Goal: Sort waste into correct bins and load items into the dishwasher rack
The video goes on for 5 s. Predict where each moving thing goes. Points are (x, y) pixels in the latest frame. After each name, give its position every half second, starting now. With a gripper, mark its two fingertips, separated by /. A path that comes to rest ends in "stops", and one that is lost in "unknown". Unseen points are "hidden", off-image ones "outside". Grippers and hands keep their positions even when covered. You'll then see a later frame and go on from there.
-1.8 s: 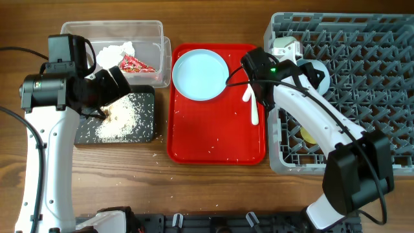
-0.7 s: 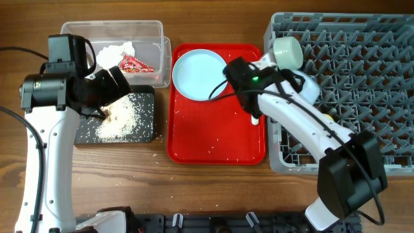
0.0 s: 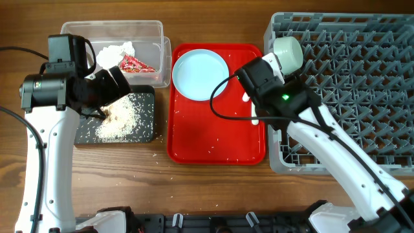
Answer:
light blue plate: (201, 74) (201, 74) (201, 74) (201, 74) (195, 82) (191, 95) (194, 96) hidden hidden (331, 42) (328, 45)
robot's right gripper: (279, 92)/(300, 81) (225, 103)/(246, 90) (228, 99)/(247, 94) (214, 91)/(225, 91) (218, 94)/(221, 95) (218, 94)/(221, 95) (224, 96)/(224, 96) (316, 61)/(317, 61) (382, 25)/(382, 25) (341, 42)/(361, 37) (285, 46)/(323, 44)

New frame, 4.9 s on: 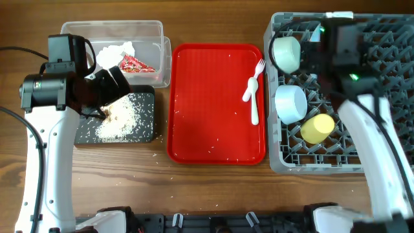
white plastic spoon: (254, 100) (254, 100) (254, 100) (251, 101) (246, 102) hidden hidden (336, 99) (334, 100) stops
white plastic fork: (254, 80) (254, 80) (254, 80) (252, 79) hidden hidden hidden (340, 96) (344, 94) stops
robot's right gripper: (314, 48)/(355, 47) (214, 79)/(244, 77) (232, 91)/(257, 93) (238, 89)/(257, 91) (245, 88)/(246, 88) (251, 84)/(252, 84) (355, 89)/(356, 89) (344, 67)/(359, 93) (327, 114)/(365, 127) (327, 141)/(369, 151) (327, 141)/(369, 151)

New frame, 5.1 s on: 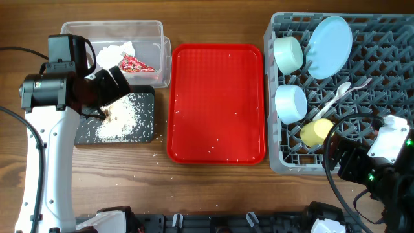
robot's left gripper: (95, 105)/(126, 86) (95, 105)/(126, 86) (95, 105)/(126, 86) (95, 105)/(126, 86) (95, 105)/(126, 86) (95, 105)/(126, 86) (88, 95)/(121, 77) (112, 112)/(145, 113) (116, 123)/(147, 125) stops
robot's right gripper: (327, 141)/(369, 151) (331, 130)/(373, 141) (338, 96)/(381, 104) (302, 107)/(338, 107) (292, 117)/(325, 116) stops

